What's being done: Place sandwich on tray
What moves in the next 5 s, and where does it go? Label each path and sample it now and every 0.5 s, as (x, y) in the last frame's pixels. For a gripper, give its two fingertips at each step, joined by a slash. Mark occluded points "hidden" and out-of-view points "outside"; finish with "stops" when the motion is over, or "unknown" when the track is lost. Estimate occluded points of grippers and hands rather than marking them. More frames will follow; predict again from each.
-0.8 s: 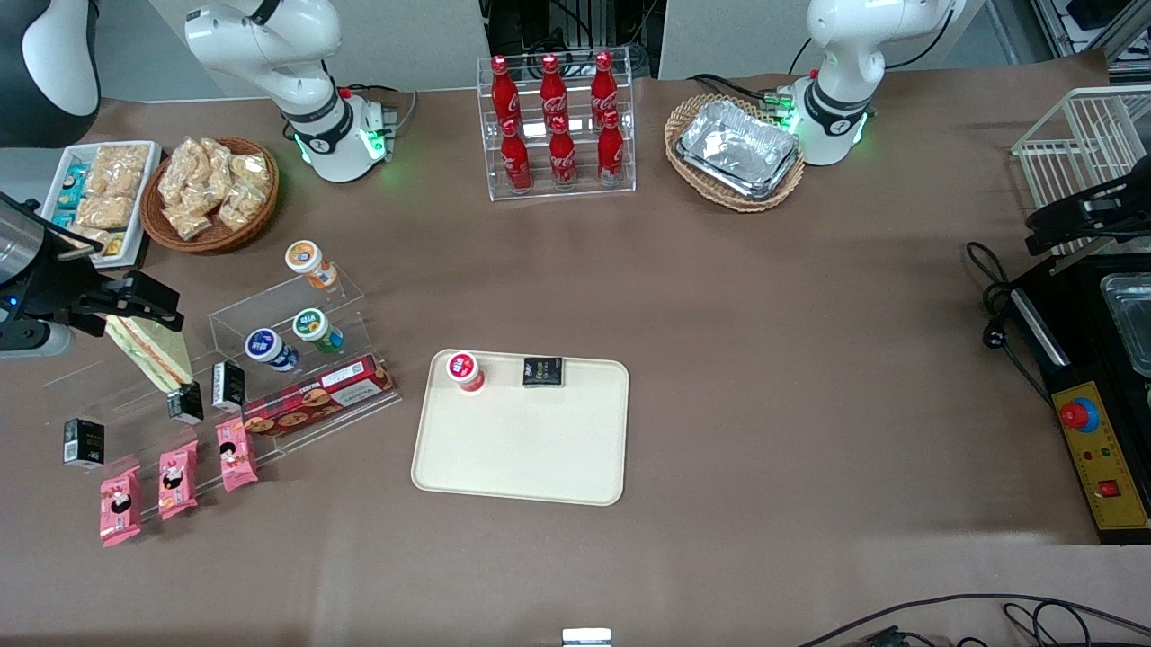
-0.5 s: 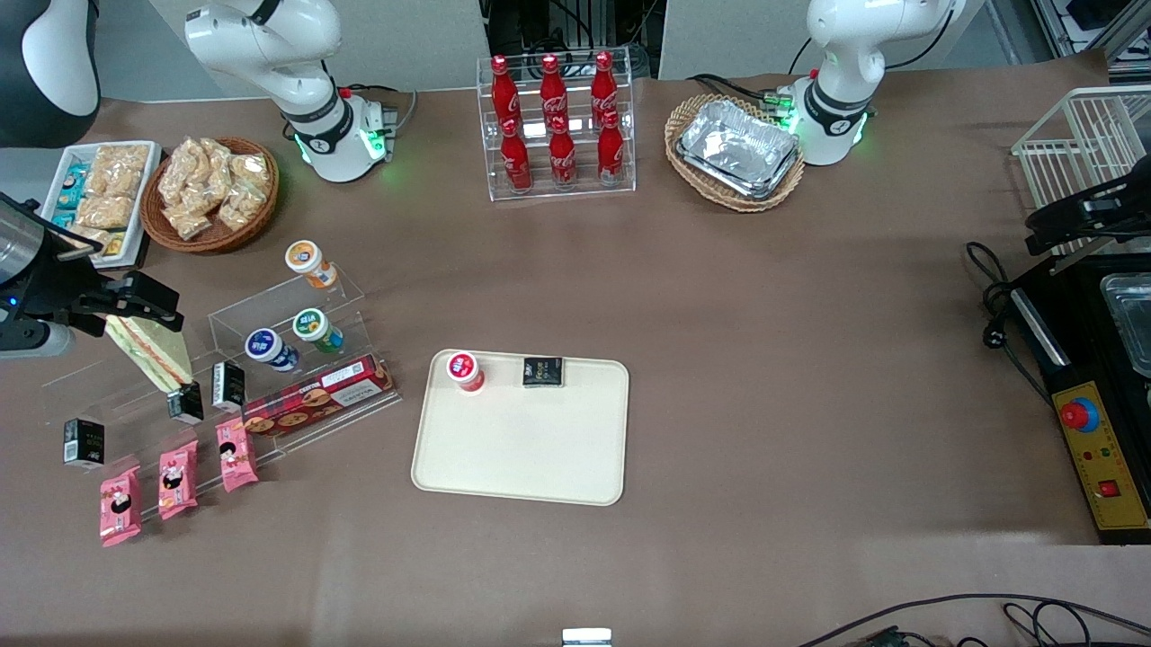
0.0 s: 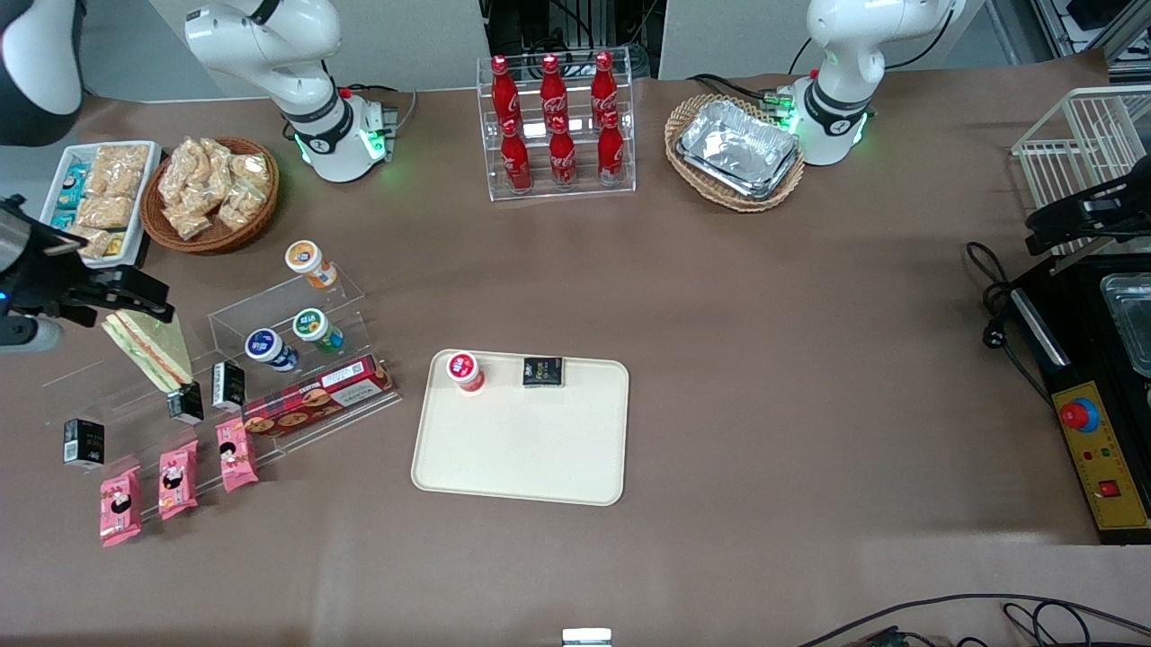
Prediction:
wrapped triangular sandwich: (153, 347) (153, 347) (153, 347) (153, 347) (153, 347) (153, 347) (153, 347) (145, 355) (131, 363) (198, 373) (336, 385)
gripper: (101, 320)/(171, 317) (35, 314)/(107, 295) (37, 320)/(102, 296) (76, 332)/(136, 303) (74, 343)/(132, 315) (85, 347)/(142, 321) (104, 353)/(157, 330) (123, 351)/(149, 340) (103, 350)/(115, 345) (160, 365)/(172, 358) (314, 372)/(324, 364)

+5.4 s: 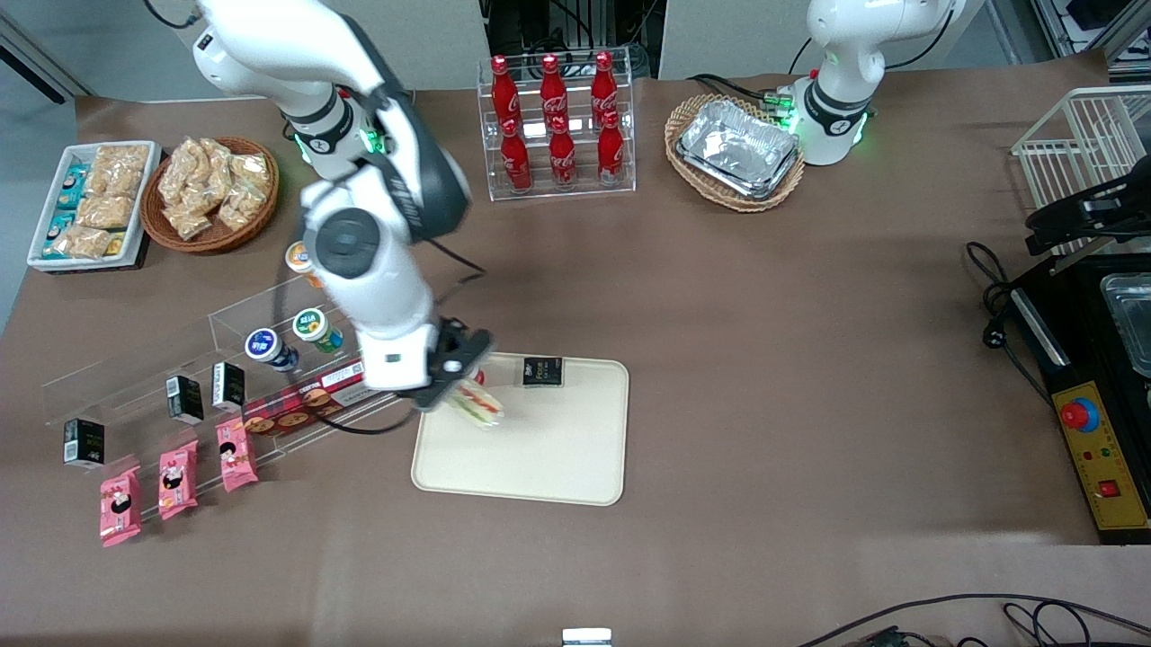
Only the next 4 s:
wrapped triangular sandwich: (473, 401) (530, 423) (534, 446) stops
gripper: (437, 384)/(445, 376) (503, 413)/(508, 404) (512, 446)/(515, 437) (521, 464)/(527, 440) (515, 462)/(528, 413) (463, 424)/(493, 370) (330, 349)/(391, 311) (202, 300)/(276, 295) (109, 298)/(175, 299)

